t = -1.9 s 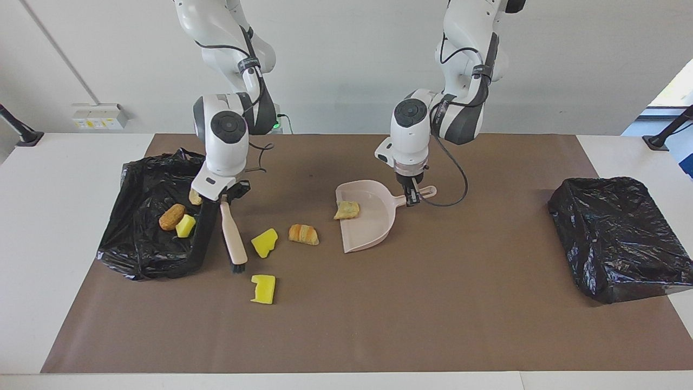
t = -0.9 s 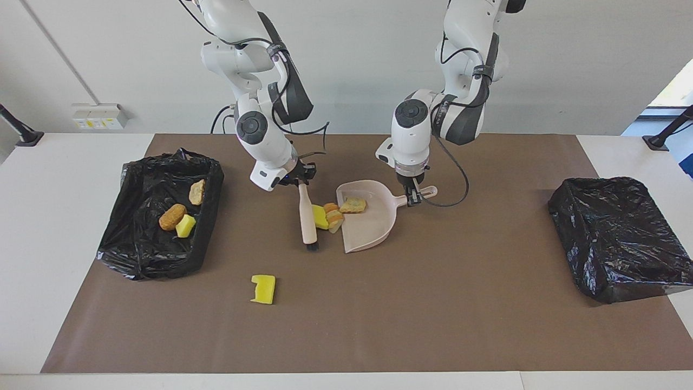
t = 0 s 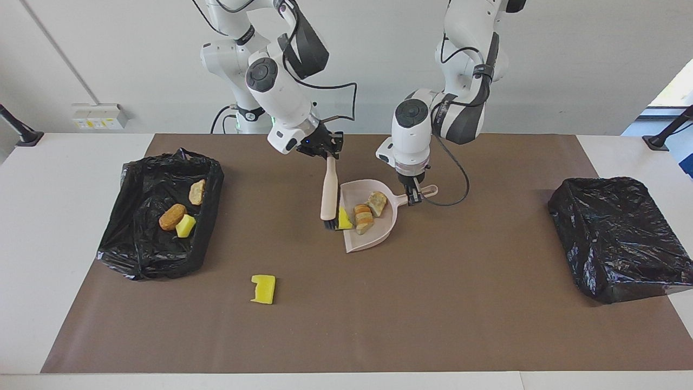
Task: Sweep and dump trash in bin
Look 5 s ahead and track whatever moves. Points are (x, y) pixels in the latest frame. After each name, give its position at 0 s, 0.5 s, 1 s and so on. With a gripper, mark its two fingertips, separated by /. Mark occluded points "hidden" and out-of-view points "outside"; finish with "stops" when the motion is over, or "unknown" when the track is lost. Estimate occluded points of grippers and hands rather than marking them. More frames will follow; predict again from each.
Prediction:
wooden-handled brush: (329, 192) (253, 230) (239, 268) (258, 275) (314, 241) (344, 222) (336, 212) (323, 211) (330, 219) (342, 207) (335, 198)
pink dustpan: (372, 213) (372, 214) (374, 216) (374, 216) (374, 216) (374, 216) (378, 217) (382, 218) (382, 217) (392, 214) (411, 213)
yellow-green sponge piece: (343, 219) (341, 220) (342, 222) (342, 222) (342, 222) (355, 209) (364, 212) (369, 212) (369, 210) (381, 205) (399, 204)
notched yellow sponge piece: (263, 288) (263, 288) (263, 288) (273, 282) (331, 247) (358, 230) (358, 230) (351, 229) (350, 224) (369, 219) (382, 219)
striped croissant: (364, 218) (365, 220) (367, 222) (367, 222) (367, 222) (371, 223) (379, 229) (380, 231) (375, 230) (386, 227) (404, 227)
tan bread piece: (377, 203) (378, 205) (378, 206) (378, 206) (378, 206) (380, 207) (388, 210) (393, 213) (392, 214) (402, 212) (420, 211)
robot's left gripper: (409, 196)/(411, 204) (410, 196)/(413, 204) (410, 195)/(414, 202) (410, 195)/(414, 202) (410, 195)/(414, 202) (410, 195)/(414, 203) (420, 203)/(422, 211) (421, 206)/(423, 214) (422, 212)/(422, 220) (429, 213)/(428, 221) (451, 212)/(452, 221)
robot's right gripper: (329, 159)/(336, 158) (241, 197)/(249, 195) (219, 244)/(228, 242) (240, 241)/(249, 239) (301, 209)/(308, 206) (331, 190)/(338, 188) (311, 178)/(318, 176) (294, 183)/(302, 182) (313, 187)/(320, 185) (329, 179)/(337, 177) (320, 167)/(328, 165)

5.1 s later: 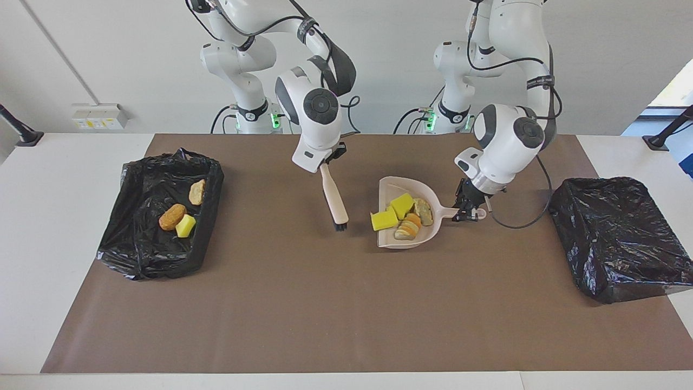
wooden-handled brush: (334, 196) (330, 181) (356, 171) (371, 171) (375, 172) (377, 171) (376, 172) (377, 169) stops
pink dustpan: (415, 212) (478, 208) (561, 197) (624, 187) (648, 191) (659, 200) (667, 200) (668, 194) (600, 207) (480, 246) (427, 260)
yellow-green sponge piece: (402, 204) (466, 199) (549, 189) (611, 178) (634, 182) (631, 195) (599, 206) stops
notched yellow sponge piece: (384, 219) (463, 221) (559, 212) (629, 202) (646, 205) (640, 219) (618, 233) (619, 233) (612, 234) stops
striped croissant: (407, 226) (484, 223) (576, 212) (643, 199) (666, 202) (663, 214) (631, 226) (635, 229) stops
tan bread piece: (423, 211) (488, 203) (567, 191) (630, 180) (660, 181) (659, 190) (618, 201) stops
robot's left gripper: (456, 211)/(457, 220) (519, 199)/(523, 209) (613, 178)/(621, 186) (681, 163)/(691, 171) outside outside outside outside (618, 181)/(627, 190) (495, 204)/(505, 211) (411, 216)/(421, 218)
robot's right gripper: (317, 164)/(324, 162) (317, 147)/(325, 146) (354, 139)/(362, 139) (368, 145)/(375, 145) (371, 143)/(378, 143) (371, 146)/(378, 146) (369, 146)/(379, 146) (358, 150)/(384, 149) (332, 182)/(360, 181) (279, 211)/(311, 209) (233, 199)/(269, 202)

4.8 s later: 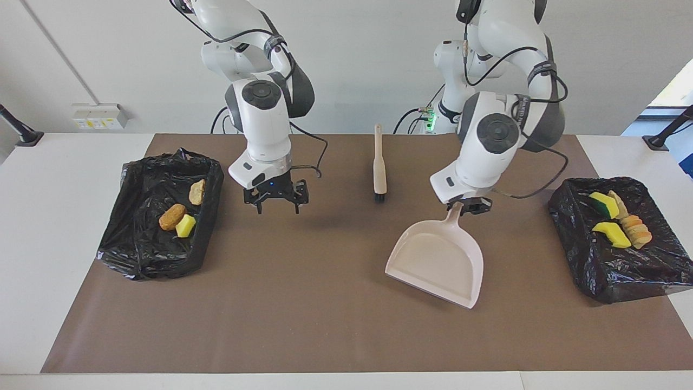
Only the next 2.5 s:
pink dustpan: (437, 258) (411, 264) (392, 264) stops
robot's left gripper: (437, 210)/(448, 213) (391, 218)/(402, 219) (380, 224)/(398, 224) (430, 207)/(463, 209) (496, 166)/(532, 172) (517, 125)/(558, 131)
robot's right gripper: (255, 210)/(290, 211) (184, 169)/(225, 175) (135, 120)/(175, 124) (141, 121)/(180, 125) stops

